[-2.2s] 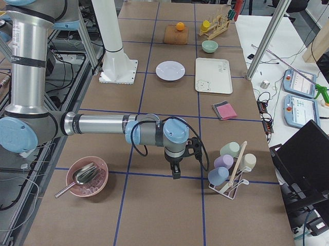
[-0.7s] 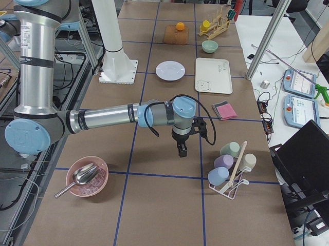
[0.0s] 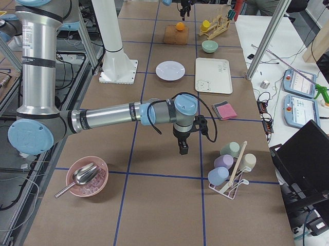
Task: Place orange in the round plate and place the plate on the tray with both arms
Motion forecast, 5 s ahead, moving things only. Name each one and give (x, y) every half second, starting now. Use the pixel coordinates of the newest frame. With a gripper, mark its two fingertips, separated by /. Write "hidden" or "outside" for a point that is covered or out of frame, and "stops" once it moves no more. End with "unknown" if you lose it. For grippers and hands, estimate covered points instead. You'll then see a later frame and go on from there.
orange: (180, 26) (180, 26) (180, 26) (180, 26) (180, 26) (180, 36) (179, 47) (178, 59) (176, 64) (174, 69) (173, 71)
robot's left gripper: (188, 17)/(184, 21) (187, 20)/(183, 24) (185, 23)/(181, 27) (182, 25)/(178, 29) (182, 26)/(178, 29) (188, 26)/(185, 30) (186, 41)/(185, 45) (178, 59)/(178, 64) (174, 68)/(174, 74) (173, 66)/(172, 73) (176, 47)/(173, 53)
robot's right gripper: (177, 136)/(182, 153) (178, 137)/(182, 153) (177, 137)/(181, 153) (177, 137)/(181, 153) (177, 137)/(181, 153) (177, 137)/(181, 153) (178, 136)/(182, 152) (178, 136)/(182, 152) (178, 136)/(182, 152) (178, 136)/(182, 152) (179, 130)/(185, 146)

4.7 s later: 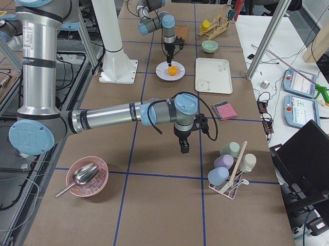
robot's left gripper: (173, 60)/(171, 67) (181, 35)/(177, 41) (191, 10)/(186, 16) outside outside outside stops
robot's right gripper: (178, 135)/(183, 151) (179, 124)/(185, 140) (183, 106)/(187, 121) (184, 88)/(186, 102) (180, 77)/(178, 90) (169, 71)/(164, 82) (166, 68)/(160, 79) (166, 71)/(161, 81) (167, 73)/(163, 81) (168, 74)/(165, 79) (169, 74)/(168, 76)

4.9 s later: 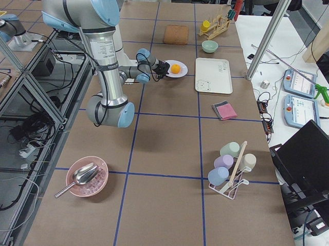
orange: (175, 69) (182, 64) (188, 60) (195, 56) (204, 62) (213, 68) (218, 72) stops
white round plate: (173, 69) (179, 64) (186, 60) (192, 56) (201, 62) (209, 69) (214, 72) stops
robot's right gripper: (169, 74)/(167, 77) (171, 70)/(170, 71) (175, 63)/(174, 63) (187, 59)/(187, 59) (206, 66)/(206, 66) (210, 70)/(209, 72) (201, 65)/(197, 76) (202, 67)/(201, 78) (204, 91)/(208, 103) (192, 127)/(199, 141) (169, 160)/(177, 176)

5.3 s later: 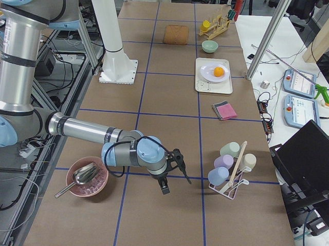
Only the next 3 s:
robot's right gripper: (160, 171)/(165, 189) (159, 171)/(163, 190) (164, 167)/(168, 186) (166, 163)/(169, 182) stops

